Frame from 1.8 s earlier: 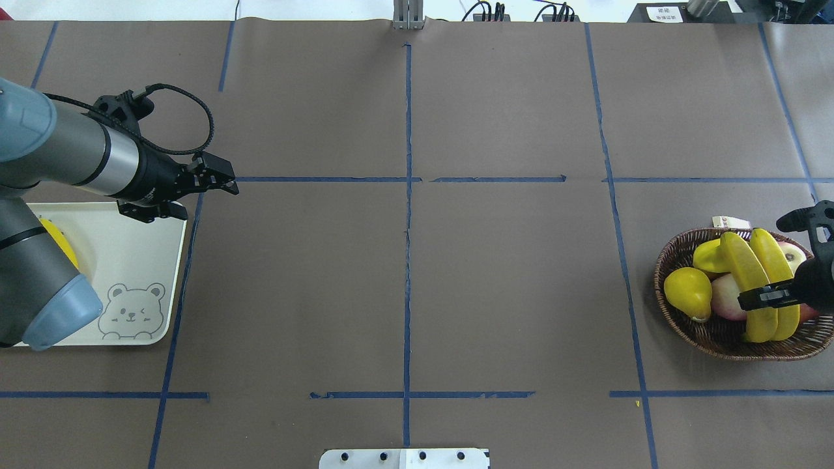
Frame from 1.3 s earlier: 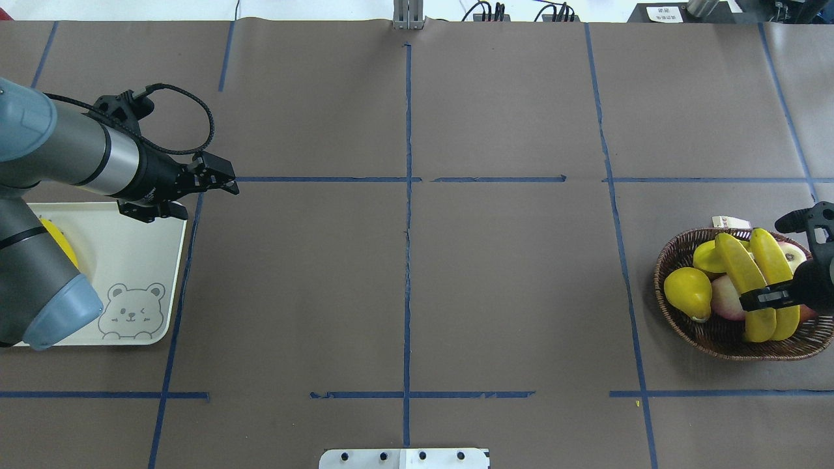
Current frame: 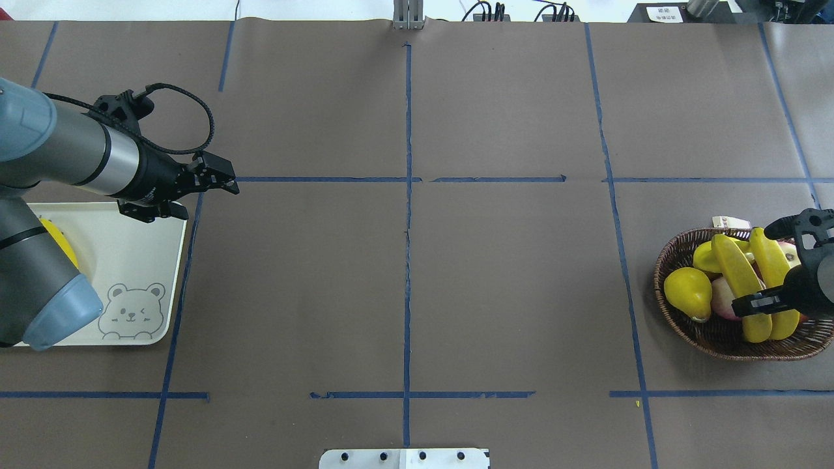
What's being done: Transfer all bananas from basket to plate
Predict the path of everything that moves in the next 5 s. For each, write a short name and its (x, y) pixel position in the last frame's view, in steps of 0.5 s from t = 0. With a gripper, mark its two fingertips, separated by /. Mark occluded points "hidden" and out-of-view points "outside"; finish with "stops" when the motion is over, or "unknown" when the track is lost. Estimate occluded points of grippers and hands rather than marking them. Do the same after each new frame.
yellow banana: (745, 285) (753, 273) (760, 261) (715, 251) (614, 243) (514, 235) (449, 236) (436, 248) (422, 261) (368, 258) (290, 245)
robot's left gripper: (188, 213)/(235, 189) (187, 213)/(234, 189) (187, 213)/(233, 190) (192, 211)/(238, 188) (251, 203)/(295, 178) (318, 201)/(355, 165) (366, 215)/(405, 176) (396, 238)/(437, 201) (405, 242)/(442, 211) (418, 235)/(433, 223) (396, 217)/(411, 204)
robot's right gripper: (734, 309)/(765, 303) (734, 308)/(757, 303) (740, 294)/(761, 291) (721, 251)/(738, 251) (603, 215)/(622, 217) (486, 228)/(507, 231) (421, 265)/(444, 266) (405, 277)/(428, 277) (403, 279)/(426, 279) (396, 280)/(432, 280) (395, 273)/(449, 275)

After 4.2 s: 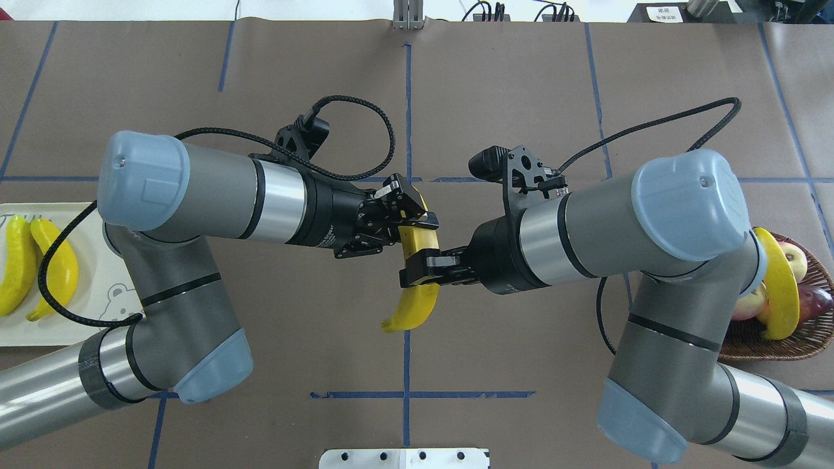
yellow banana: (417, 266) (339, 253) (260, 240) (182, 228) (123, 251) (98, 265) stops
robot's left gripper: (416, 237)/(436, 220) (417, 234)/(432, 222) (352, 203)/(367, 191) (194, 198)/(211, 191) (111, 237)/(130, 231) (91, 242)/(110, 235) (80, 242)/(126, 227) (101, 224)/(153, 207) (135, 211)/(185, 189) (194, 225)/(241, 201) (209, 231)/(256, 206)
robot's right gripper: (402, 280)/(425, 280) (391, 278)/(443, 279) (403, 266)/(457, 270) (432, 244)/(484, 251) (449, 233)/(500, 243) (450, 231)/(501, 242) (475, 220)/(525, 233) (583, 214)/(630, 229) (711, 261)/(765, 260) (760, 284)/(817, 278) (764, 297)/(820, 291)

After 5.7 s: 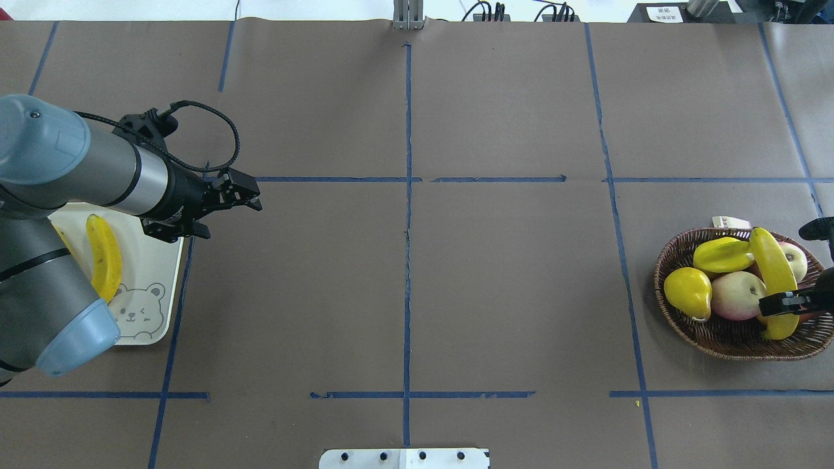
yellow banana: (778, 283) (784, 279) (740, 243) (690, 202) (632, 169) (497, 206) (422, 255) (412, 268) (412, 270) (413, 276) (404, 275)
robot's left gripper: (210, 231)/(257, 206) (211, 230)/(258, 205) (212, 230)/(259, 205) (229, 224)/(276, 199) (293, 219)/(337, 189) (336, 211)/(375, 174) (355, 206)/(395, 167) (381, 235)/(423, 200) (400, 262)/(441, 231) (416, 256)/(433, 243) (416, 254)/(431, 243)
robot's right gripper: (761, 310)/(806, 304) (774, 307)/(796, 304) (798, 285)/(818, 284) (755, 226)/(771, 225) (621, 187)/(637, 190) (474, 220)/(493, 225) (403, 289)/(424, 291) (396, 299)/(417, 300) (396, 300)/(417, 301) (394, 300)/(420, 301) (384, 294)/(437, 301)

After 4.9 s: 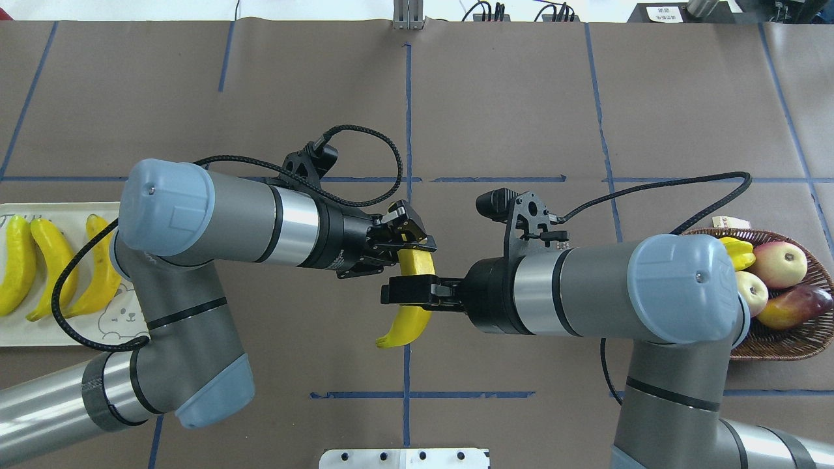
yellow banana: (414, 281) (370, 252) (256, 238) (169, 244) (151, 254) (132, 263) stops
robot's left gripper: (417, 255)/(432, 244) (379, 233)/(393, 221) (253, 218)/(269, 210) (162, 225)/(179, 218) (138, 234)/(156, 228) (122, 244)/(141, 238) (89, 232)/(142, 218) (9, 175)/(70, 168) outside outside outside
robot's right gripper: (385, 295)/(435, 302) (392, 285)/(445, 293) (427, 255)/(477, 267) (505, 215)/(552, 228) (638, 167)/(688, 165) (722, 151)/(776, 140) (771, 145)/(824, 132) outside outside outside outside

